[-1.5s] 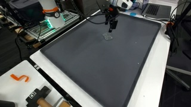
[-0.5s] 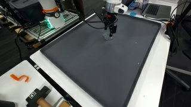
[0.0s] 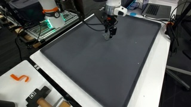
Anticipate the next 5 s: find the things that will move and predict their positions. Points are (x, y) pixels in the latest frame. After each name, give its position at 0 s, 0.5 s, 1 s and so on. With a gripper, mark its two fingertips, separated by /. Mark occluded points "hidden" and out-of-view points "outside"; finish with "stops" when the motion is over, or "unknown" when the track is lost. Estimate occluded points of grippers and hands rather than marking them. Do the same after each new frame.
gripper: (111, 38)/(106, 33) (109, 37)/(108, 35) (109, 36)/(108, 36) (109, 37)/(108, 36) (111, 38)/(107, 33) (112, 36)/(107, 30) (113, 32)/(108, 25) (115, 24)/(111, 19) (117, 18)/(114, 14) (118, 15)/(115, 13) (118, 15)/(116, 14)

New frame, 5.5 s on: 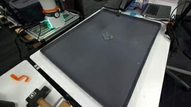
gripper: (118, 16)/(117, 16) (118, 17)/(118, 17) (119, 19)/(120, 19) (120, 22)/(122, 21) (120, 27)/(125, 23) (121, 34)/(128, 26) (114, 39)/(122, 29) (111, 39)/(117, 28) (107, 38)/(112, 26) (104, 36)/(109, 24) (104, 34)/(108, 23)

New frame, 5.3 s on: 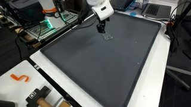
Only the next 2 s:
gripper: (104, 32)/(107, 21) (104, 29)/(108, 19) (104, 25)/(109, 17) (105, 19)/(110, 12) (106, 13)/(112, 7)

